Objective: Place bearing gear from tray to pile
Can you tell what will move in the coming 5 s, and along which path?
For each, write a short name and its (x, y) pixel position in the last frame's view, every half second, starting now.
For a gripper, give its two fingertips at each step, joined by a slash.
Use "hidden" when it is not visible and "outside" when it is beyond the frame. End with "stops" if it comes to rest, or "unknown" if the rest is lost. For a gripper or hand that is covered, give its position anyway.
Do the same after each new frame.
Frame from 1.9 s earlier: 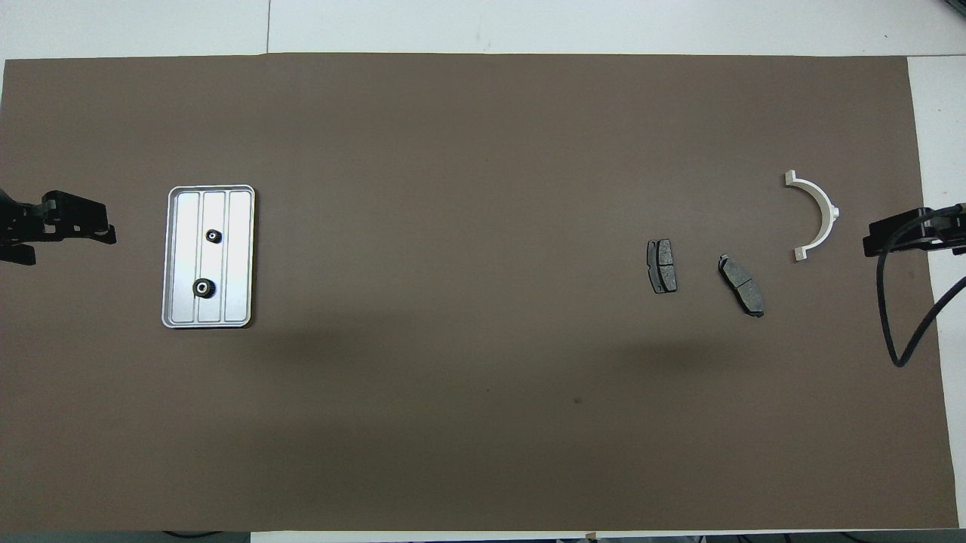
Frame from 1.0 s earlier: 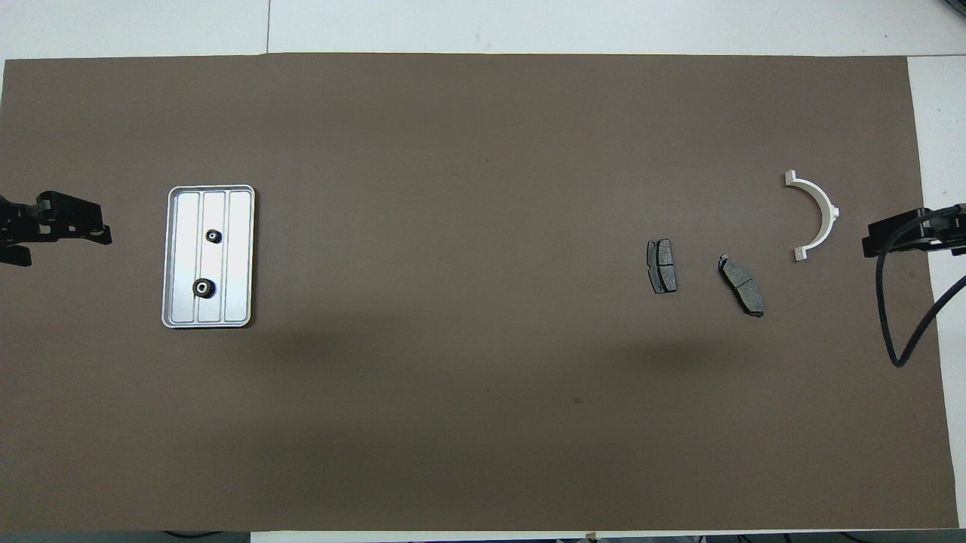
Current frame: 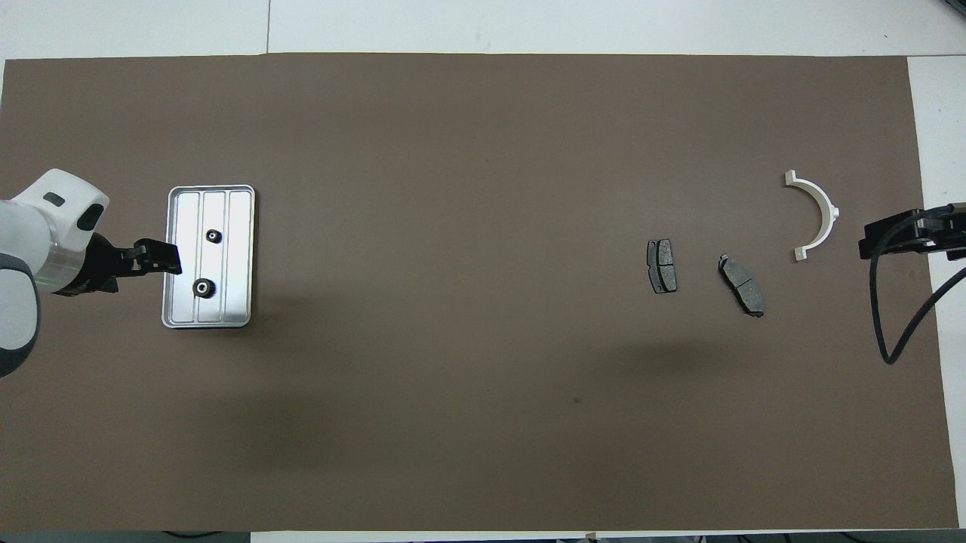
larger black bearing gear: (202, 287) (202, 287) (202, 287) (202, 287) (202, 287) (202, 287) (210, 273) (282, 253) hidden hidden hidden
robot's left gripper: (173, 265)/(112, 282) (192, 281)/(135, 289) (209, 281)/(160, 288) (218, 284)/(172, 289) (217, 285)/(179, 290) (218, 284)/(195, 286) (212, 279)/(192, 282) (292, 245)/(273, 256) (400, 248)/(385, 264) (469, 250)/(456, 264) (479, 263)/(465, 277)
robot's right gripper: (950, 250)/(867, 249) (951, 250)/(868, 249) (951, 250)/(868, 249) (944, 255)/(862, 254) (942, 262)/(860, 260) (940, 264)/(859, 262) (936, 269)/(855, 267) (936, 270)/(856, 268) (938, 270)/(857, 269) (922, 266)/(844, 264) (907, 263)/(832, 262)

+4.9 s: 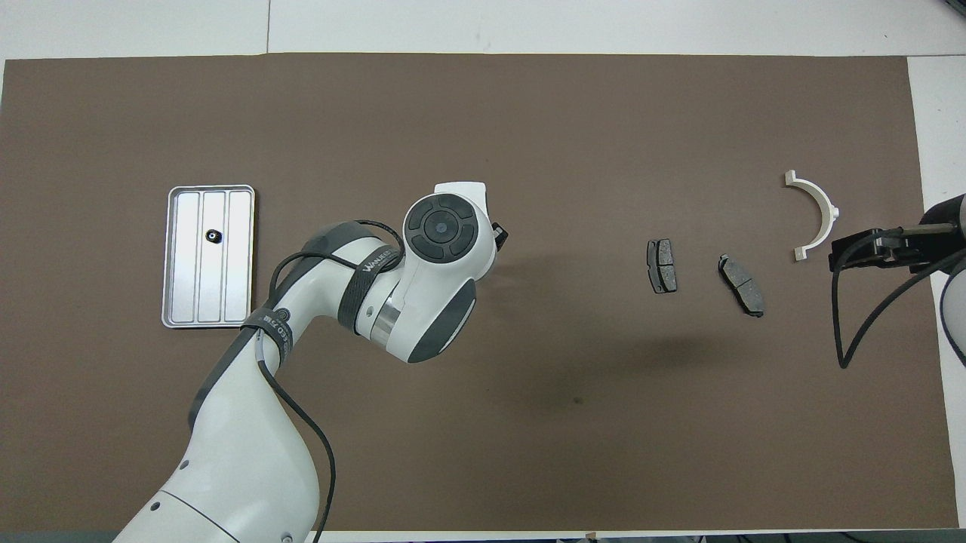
robot's left gripper: (480, 259)/(466, 273) (475, 268)/(462, 282) (474, 270)/(460, 284) (475, 260)/(442, 295) (391, 233)/(351, 265) (260, 225)/(213, 247) (224, 228)/(180, 242) (218, 232)/(176, 241) (221, 231)/(184, 239) (223, 232)/(190, 239) (220, 234)/(199, 238)
robot's right gripper: (912, 263)/(836, 262) (900, 265)/(826, 264) (891, 255)/(818, 255) (875, 247)/(805, 247) (832, 213)/(764, 218) (679, 177)/(614, 184) (559, 221)/(497, 227) (494, 238)/(437, 240) (497, 248)/(444, 249) (492, 261)/(439, 262) (489, 273)/(438, 276)

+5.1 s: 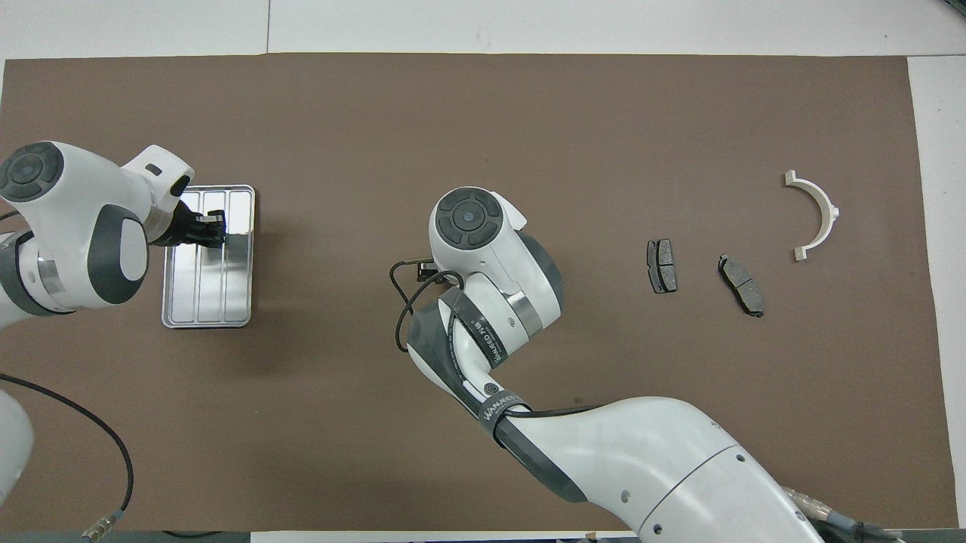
smaller black bearing gear: (213, 235) (216, 243) (220, 242) (271, 241) (321, 235) hidden hidden hidden hidden (448, 279) (448, 279)
robot's left gripper: (217, 235)/(204, 237) (219, 242)/(206, 246) (220, 238)/(207, 244) (278, 237)/(267, 246) (362, 225)/(353, 237) (449, 257)/(441, 267) (461, 267)/(452, 277) (454, 273)/(445, 283) (456, 265)/(436, 288) (392, 214)/(358, 259) (239, 222)/(186, 263)
robot's right gripper: (491, 275)/(440, 277) (482, 277)/(452, 278) (477, 277)/(458, 278) (526, 234)/(506, 234) (650, 183)/(628, 186) (788, 181)/(768, 188) (791, 200)/(773, 208) (776, 209)/(758, 216) (769, 213)/(752, 220) stops

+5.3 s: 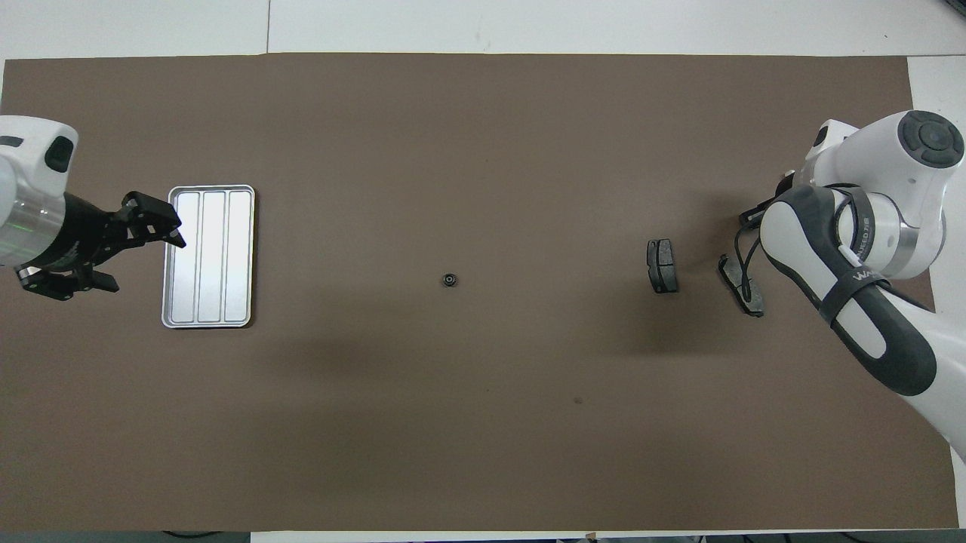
robot's left gripper: (174, 240)/(112, 281) (134, 268)/(65, 300) (137, 251)/(69, 282) (138, 233)/(70, 263) (139, 236)/(71, 262) (146, 239)/(77, 263) stops
robot's right gripper: (764, 214)/(745, 222) (761, 204)/(719, 218) (653, 224)/(603, 234) (531, 290)/(480, 297) (501, 285)/(453, 291) (474, 276)/(429, 281) (473, 274)/(430, 279) (470, 275)/(427, 280) (468, 276)/(431, 280) (465, 278)/(439, 281) (457, 279)/(444, 280)

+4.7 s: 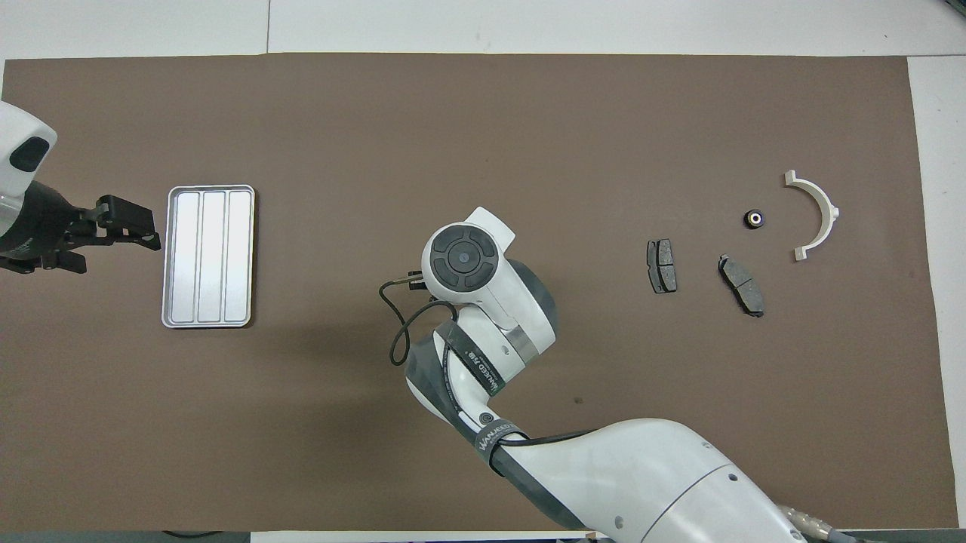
robot's right gripper: (461, 278)/(443, 280) (457, 279)/(445, 280) (512, 244)/(499, 246) (622, 199)/(609, 203) (699, 201)/(688, 207) (705, 223)/(694, 228) (715, 226)/(704, 231) (719, 224)/(696, 235) (730, 218)/(691, 235) (786, 210)/(736, 225) (904, 234)/(827, 250)

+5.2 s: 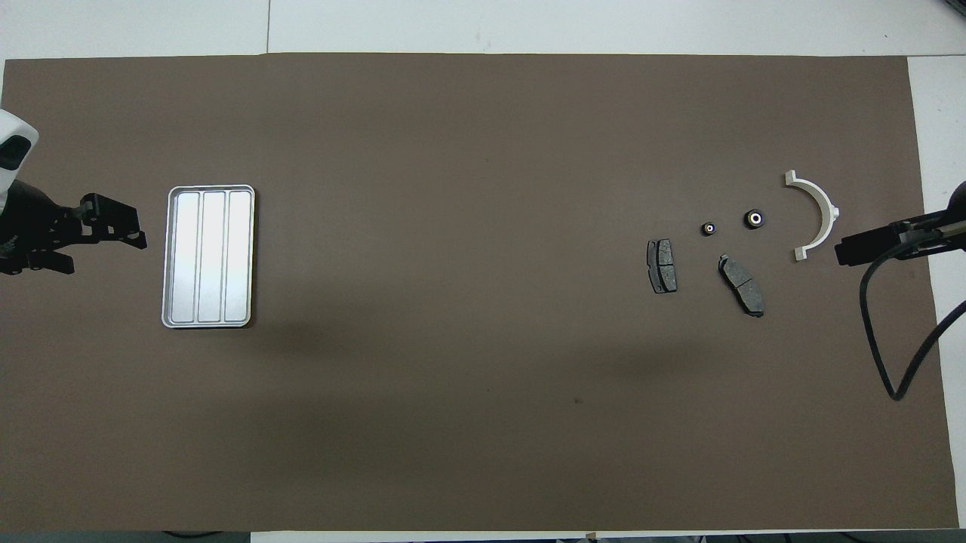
robot's right gripper: (926, 237)/(844, 253) (938, 241)/(856, 255) (938, 242)/(856, 256) (942, 248)/(859, 261) (945, 251)/(863, 263) (950, 252)/(868, 263) stops

